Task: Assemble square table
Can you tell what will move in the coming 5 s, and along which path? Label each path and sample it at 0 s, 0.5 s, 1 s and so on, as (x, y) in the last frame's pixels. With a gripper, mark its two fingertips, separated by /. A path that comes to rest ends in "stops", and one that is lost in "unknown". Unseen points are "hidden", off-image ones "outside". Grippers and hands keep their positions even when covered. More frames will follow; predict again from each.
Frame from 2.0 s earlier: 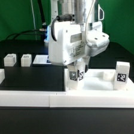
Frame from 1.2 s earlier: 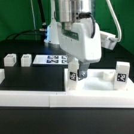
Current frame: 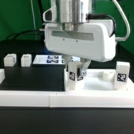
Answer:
gripper: (71, 72)/(81, 75) (73, 72)/(77, 75) (78, 72)/(74, 76) (78, 72)/(73, 75) (81, 69)/(71, 77) (85, 59)/(78, 65) (85, 60)/(77, 66) (80, 52)/(85, 56) (75, 50)/(90, 52) (67, 56)/(88, 56) (62, 56)/(87, 56)

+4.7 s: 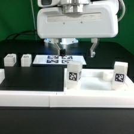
white square tabletop: (96, 82) (96, 82) (96, 82) (96, 82) (95, 82) (94, 82) (93, 81) (89, 81) (80, 79) (75, 78) (75, 78)
white table leg with tags: (74, 75) (74, 75) (74, 75) (74, 75) (74, 75) (72, 75) (72, 75) (73, 74) (74, 73) (86, 70) (91, 68)
white table leg with tags: (120, 76) (120, 76) (120, 76) (120, 76) (119, 76) (118, 75) (117, 75) (114, 73) (108, 67) (101, 62) (95, 59)
gripper: (65, 56)/(88, 56) (55, 61)/(80, 60) (53, 78)/(76, 77) (52, 79)/(75, 78) (52, 83)/(72, 82) (60, 83)/(63, 83) (61, 83)/(63, 83) (58, 83)/(60, 83) (53, 83)/(55, 83) (65, 86)/(66, 85) (68, 87)/(68, 87)

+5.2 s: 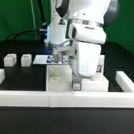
white square tabletop: (77, 79) (65, 79) (62, 78) (62, 78) (64, 80) (72, 79) (76, 81) (85, 82) (88, 81) (87, 82) (86, 82)
white table leg with tags: (91, 67) (85, 66) (85, 64) (84, 63) (83, 63) (89, 62) (92, 63) (98, 63) (102, 63) (103, 63) (103, 63)
white table leg with tags: (93, 59) hidden hidden (58, 57) (47, 58) (53, 56) (56, 59) (61, 61) (65, 61) (66, 61) (66, 62)
gripper: (75, 88)/(74, 87) (71, 88)/(70, 88) (82, 90)/(80, 90) (88, 88)/(86, 88) (93, 87)/(90, 86) (100, 86)/(98, 86) (103, 87)/(101, 87) (111, 86)/(108, 86) (116, 87)/(113, 87) (115, 88)/(112, 87) (115, 89)/(95, 84)

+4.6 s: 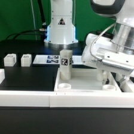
gripper: (113, 88)/(111, 87) (115, 89)/(93, 84) (115, 90)/(92, 84) (111, 54)/(86, 45) (57, 40)/(36, 30) (52, 41)/(37, 33) (37, 39)/(35, 35) (26, 42)/(32, 40) (18, 44)/(33, 44) (16, 49)/(35, 49) (17, 51)/(36, 50)

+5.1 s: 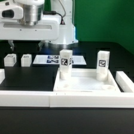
white table leg with tags: (26, 60) (26, 60) (26, 60) (27, 60) (28, 60) (29, 60) (29, 60) (31, 60) (33, 59) (33, 59) (33, 55)
gripper: (16, 51)/(36, 51) (15, 50)/(34, 49) (16, 55)/(35, 55) (21, 56)/(39, 56) (20, 57)/(38, 56) (21, 57)/(39, 56) (22, 61)/(40, 59) (27, 61)/(36, 60) (28, 61)/(36, 60) (28, 61)/(36, 60) (27, 50)/(35, 49)

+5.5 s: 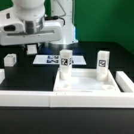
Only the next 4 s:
white table leg with tags: (32, 49) (36, 37) (37, 37) (49, 36) (65, 36) (76, 46) (102, 56) (106, 60) (113, 66)
gripper: (27, 50)/(35, 49) (32, 34)/(42, 33) (29, 30)/(40, 30) (47, 30)/(58, 30) (51, 23)/(64, 24) (67, 32)/(78, 33) (96, 47)/(108, 47) (100, 52)/(112, 51) (108, 58)/(120, 57)

